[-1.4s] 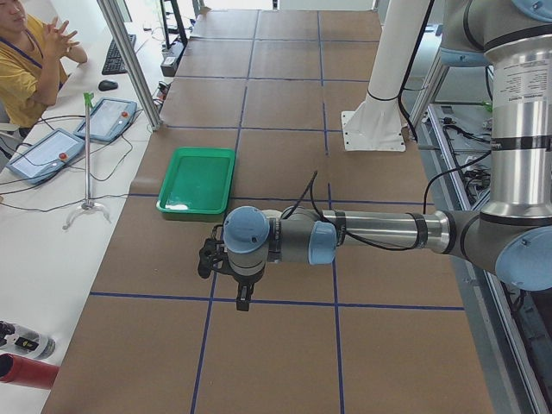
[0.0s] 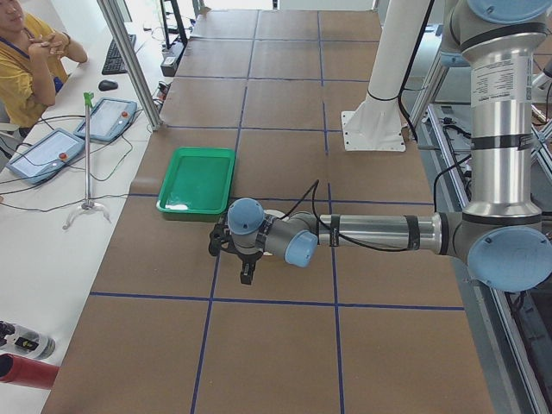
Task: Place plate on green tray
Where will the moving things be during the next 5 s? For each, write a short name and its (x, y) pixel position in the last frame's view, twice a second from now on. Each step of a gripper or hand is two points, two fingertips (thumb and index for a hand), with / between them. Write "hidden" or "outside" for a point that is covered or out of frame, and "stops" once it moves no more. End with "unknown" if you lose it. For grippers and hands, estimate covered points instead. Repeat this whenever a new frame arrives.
white plate with yellow spoon: (268, 232) (268, 232) (268, 232) (269, 229) (270, 224) (262, 202) (243, 169) (225, 171) (207, 173) (197, 175) (195, 178)
robot gripper: (246, 284)/(248, 277) (256, 277)/(258, 269) (267, 270)/(268, 262) (270, 263)/(271, 255) (269, 255)/(270, 248) (258, 228)/(259, 221) (236, 189)/(237, 184) (218, 190)/(219, 185) (201, 191)/(202, 186) (191, 193)/(192, 188) (189, 197)/(191, 189)
hand on the left: (41, 40)/(50, 43) (41, 40)/(50, 43) (41, 40)/(50, 43) (43, 37)/(52, 40) (46, 33)/(56, 36) (51, 29)/(60, 31) stops
hand on the right: (40, 37)/(30, 41) (41, 37)/(31, 41) (42, 37)/(32, 41) (45, 35)/(34, 39) (49, 31)/(37, 35) (53, 27)/(44, 31) (57, 23)/(53, 27) stops

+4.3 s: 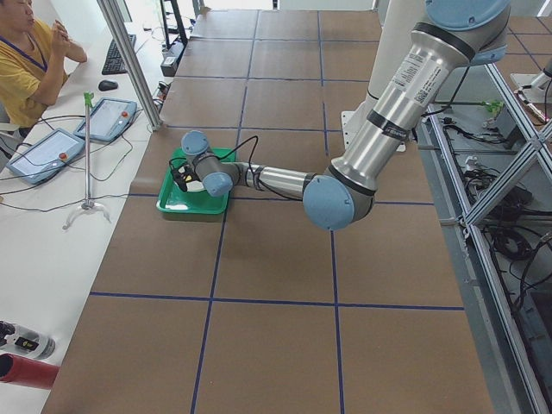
robot gripper: (191, 191)/(192, 187) (190, 195)/(191, 188) (190, 221)/(192, 214) (191, 265)/(195, 258) (195, 298)/(199, 292) (204, 306)/(208, 298) (213, 313)/(217, 305) stops
hand on the left: (56, 24)/(63, 26) (54, 25)/(62, 27) (52, 27)/(60, 29) (49, 28)/(57, 31) (45, 28)/(51, 31) (35, 27)/(38, 27) (26, 26)/(25, 24) (30, 32)/(29, 28) (52, 45)/(57, 45) (68, 74)/(77, 73) (72, 90)/(82, 89)
hand on the right: (57, 23)/(53, 28) (58, 24)/(53, 28) (57, 27)/(52, 27) (57, 29)/(51, 26) (57, 36)/(53, 31) (61, 53)/(59, 53) (64, 70)/(65, 75) (66, 79)/(67, 87) stops

